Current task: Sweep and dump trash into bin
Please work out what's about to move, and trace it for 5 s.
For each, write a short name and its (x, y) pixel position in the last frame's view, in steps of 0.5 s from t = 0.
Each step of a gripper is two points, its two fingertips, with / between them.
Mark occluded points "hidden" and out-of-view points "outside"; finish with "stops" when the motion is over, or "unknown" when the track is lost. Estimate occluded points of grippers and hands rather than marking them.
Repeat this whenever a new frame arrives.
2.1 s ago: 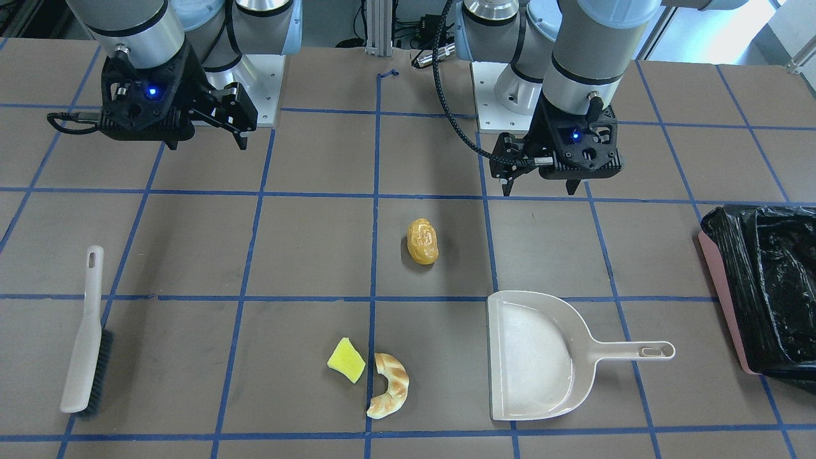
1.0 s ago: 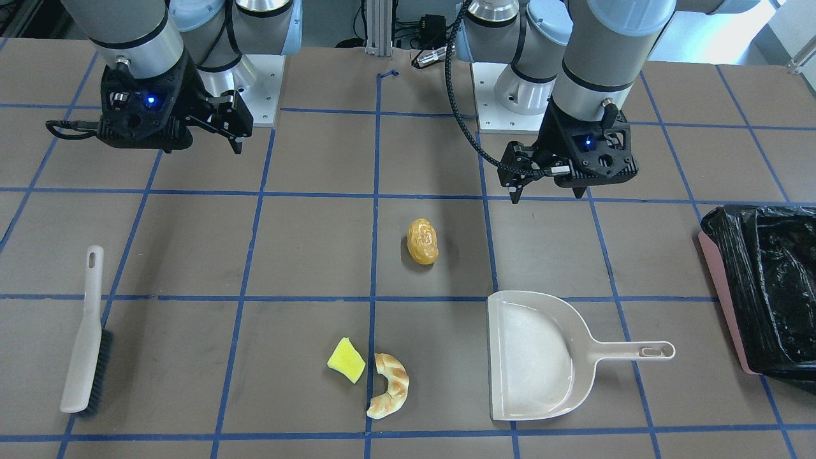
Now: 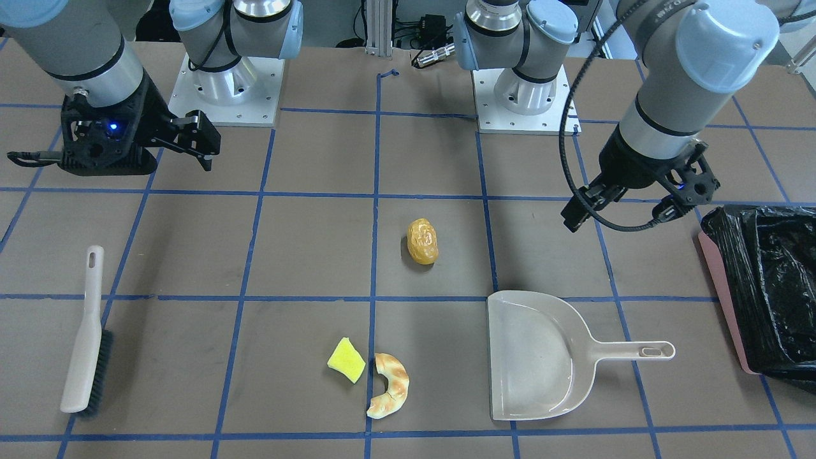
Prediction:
white hand brush: (87, 342) (87, 342) (87, 342) (87, 342) (87, 342) (87, 342) (87, 342) (87, 342) (87, 343) (87, 344) (116, 350)
white dustpan: (552, 354) (552, 354) (552, 354) (552, 354) (552, 354) (552, 357) (553, 361) (552, 365) (529, 374) (505, 382) (488, 383)
robot's left gripper: (608, 201)/(569, 228) (620, 233)/(597, 272) (645, 274)/(643, 322) (660, 301)/(669, 344) (645, 319)/(660, 364) (641, 325)/(656, 371) (639, 333)/(652, 376) (638, 346)/(644, 365) (630, 352)/(636, 371) (592, 357)/(599, 377) (577, 354)/(585, 374)
robot's right gripper: (207, 167)/(143, 168) (165, 183)/(100, 181) (135, 222)/(74, 224) (116, 270)/(59, 273) (117, 285)/(63, 288) (116, 277)/(71, 280) (122, 273)/(86, 276) (118, 272)/(82, 276) (117, 272)/(86, 275) (110, 274)/(95, 275) (109, 281)/(93, 282)

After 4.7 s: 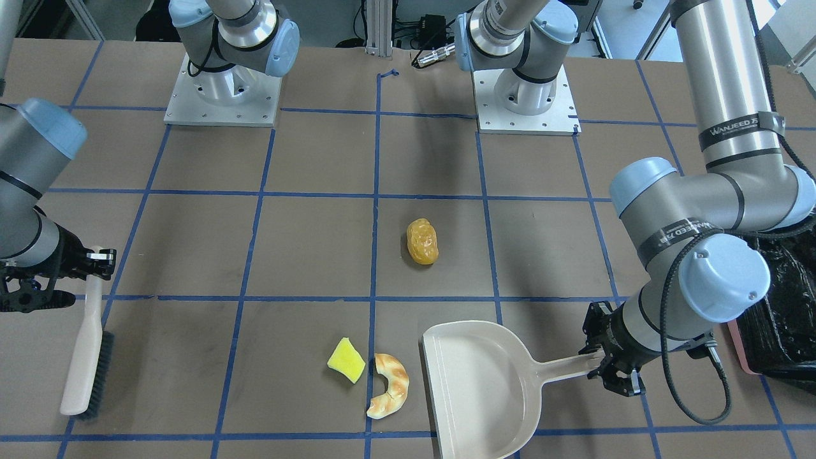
white hand brush: (87, 344) (142, 356) (197, 367) (251, 373) (299, 361) (346, 348) (348, 343) (350, 337) (352, 332) (342, 297) (330, 259)
white dustpan: (493, 386) (483, 381) (473, 375) (464, 371) (458, 370) (453, 370) (446, 365) (440, 360) (434, 355) (453, 317) (475, 275)
yellow sponge piece: (345, 360) (345, 360) (345, 360) (348, 358) (362, 353) (375, 348) (389, 351) (403, 353) (417, 356) (438, 318) (460, 278)
curved croissant: (390, 385) (390, 385) (390, 385) (390, 384) (389, 382) (388, 379) (404, 378) (421, 378) (437, 377) (458, 340) (480, 300)
robot's left gripper: (583, 356)/(590, 375) (572, 352)/(579, 372) (560, 348)/(565, 367) (550, 346)/(555, 366) (542, 347)/(546, 367) (539, 348)/(543, 367) (531, 348)/(534, 367) (513, 350)/(514, 369) (522, 353)/(523, 372) (547, 338)/(548, 357) (582, 289)/(583, 308)
robot's right gripper: (108, 275)/(93, 276) (123, 288)/(107, 289) (205, 303)/(189, 303) (277, 297)/(263, 297) (323, 284)/(310, 283) (362, 276)/(348, 275) (411, 276)/(398, 276) (400, 274)/(387, 274) (370, 246)/(355, 246) (334, 232)/(319, 231) (328, 177)/(314, 176)

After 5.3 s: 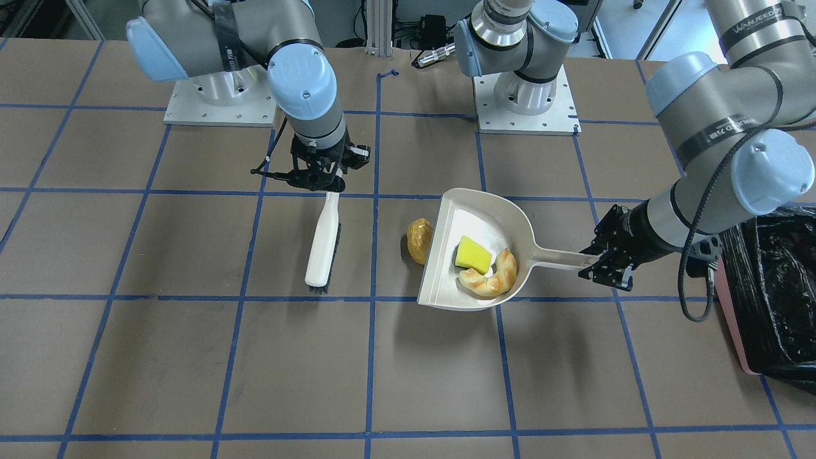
white hand brush: (324, 237) (354, 234) (380, 232) (401, 231) (420, 233) (433, 238) (419, 227) (405, 217) (379, 217) (332, 240) (218, 290)
white dustpan: (487, 251) (500, 259) (503, 263) (487, 259) (472, 253) (460, 245) (460, 245) (461, 246) (486, 257) (540, 267) (611, 274)
yellow sponge piece: (473, 254) (487, 262) (491, 267) (478, 264) (465, 260) (453, 251) (447, 251) (443, 252) (465, 262) (521, 272) (592, 279)
curved croissant: (492, 277) (506, 280) (510, 282) (494, 280) (480, 275) (467, 268) (465, 270) (465, 272) (487, 285) (548, 295) (620, 302)
golden-brown potato: (422, 241) (422, 241) (425, 242) (436, 245) (449, 254) (465, 270) (468, 269) (471, 268) (497, 280) (560, 290) (635, 297)
robot's left gripper: (581, 259)/(580, 277) (585, 243)/(586, 258) (588, 249)/(592, 264) (573, 245)/(577, 260) (547, 232)/(551, 247) (540, 237)/(541, 252) (540, 244)/(540, 260) (545, 248)/(545, 263) (571, 256)/(573, 272) (632, 258)/(637, 275) (701, 260)/(708, 278)
robot's right gripper: (345, 169)/(332, 167) (375, 163)/(363, 161) (395, 173)/(384, 171) (409, 171)/(397, 170) (446, 176)/(434, 175) (451, 177)/(439, 176) (438, 159)/(425, 158) (418, 154)/(405, 152) (398, 147)/(385, 145) (353, 165)/(339, 163) (246, 205)/(230, 205)

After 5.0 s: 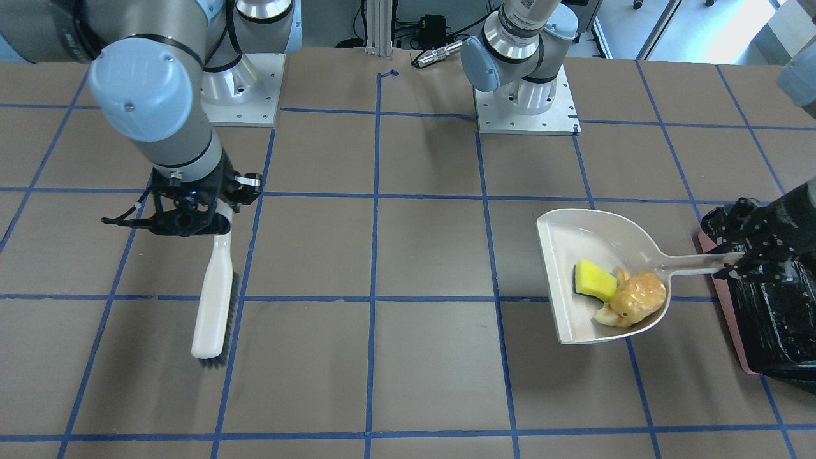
white hand brush: (214, 292) (161, 319) (132, 330) (107, 339) (93, 344) (95, 343) (98, 342) (98, 341) stops
white dustpan: (613, 274) (686, 279) (736, 274) (782, 269) (811, 265) hidden hidden hidden hidden hidden hidden
yellow sponge piece: (594, 279) (670, 286) (726, 280) (779, 272) (812, 266) hidden hidden hidden hidden hidden hidden
curved croissant: (622, 302) (701, 309) hidden hidden hidden hidden hidden hidden hidden (806, 292) hidden
golden-brown potato: (637, 297) (719, 303) hidden hidden hidden hidden hidden hidden hidden (797, 346) (797, 346)
robot's left gripper: (704, 260)/(711, 278) (785, 263)/(794, 282) outside outside outside outside outside outside outside outside outside
robot's right gripper: (243, 206)/(227, 206) (180, 231)/(163, 232) (131, 257)/(114, 258) (121, 266)/(104, 267) (119, 270)/(103, 269) (122, 269)/(106, 268) (125, 271)/(110, 270) stops

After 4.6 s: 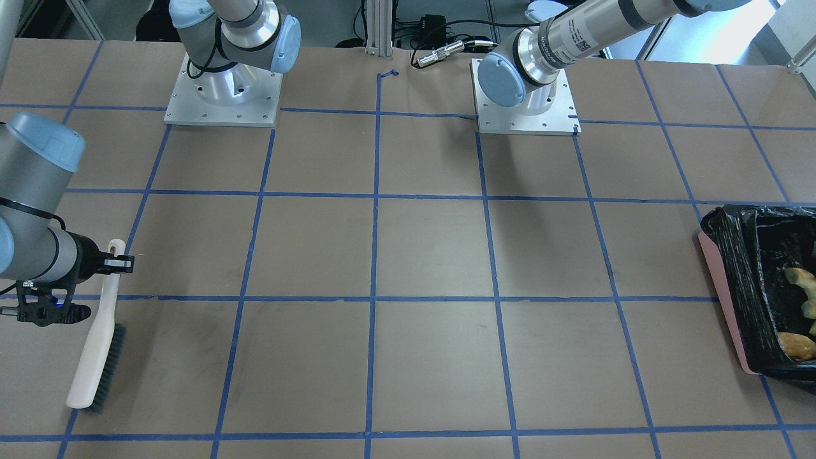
white dustpan: hidden hidden (792, 283) (728, 329) (672, 361) (630, 367) (587, 374) (578, 384) (568, 375) (555, 361) (551, 357)
robot's left gripper: outside outside outside outside (777, 341)/(787, 364) (723, 367)/(729, 389) (679, 365)/(683, 385) (668, 362)/(674, 382) (648, 345)/(654, 364) (638, 339)/(643, 358) (636, 329)/(644, 362)
robot's right gripper: (126, 268)/(111, 267) (133, 268)/(106, 267) (139, 267)/(98, 266) (133, 275)/(81, 273) (114, 265)/(55, 261) (119, 225)/(58, 222) (170, 211)/(103, 215) (230, 211)/(166, 213) (238, 201)/(174, 202) (226, 202)/(160, 201) (219, 201)/(151, 199)

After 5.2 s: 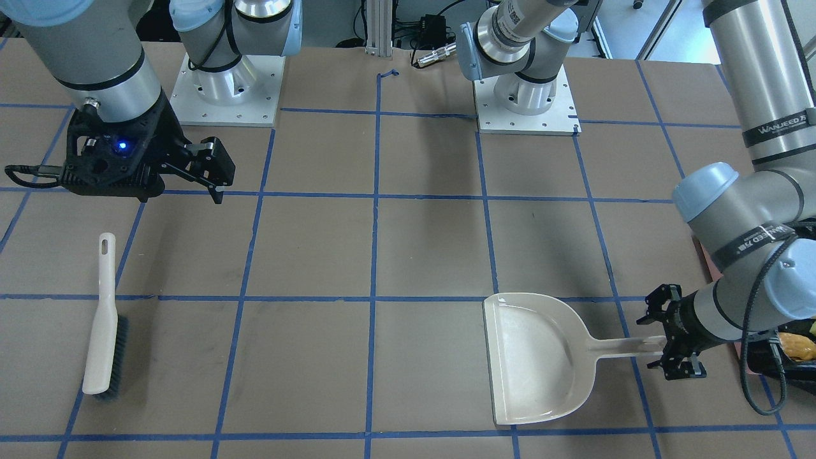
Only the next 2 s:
robot's left gripper: (639, 326)/(649, 365) (695, 324)/(712, 371) (738, 300)/(762, 350) (698, 267)/(688, 315) (641, 212)/(592, 233)

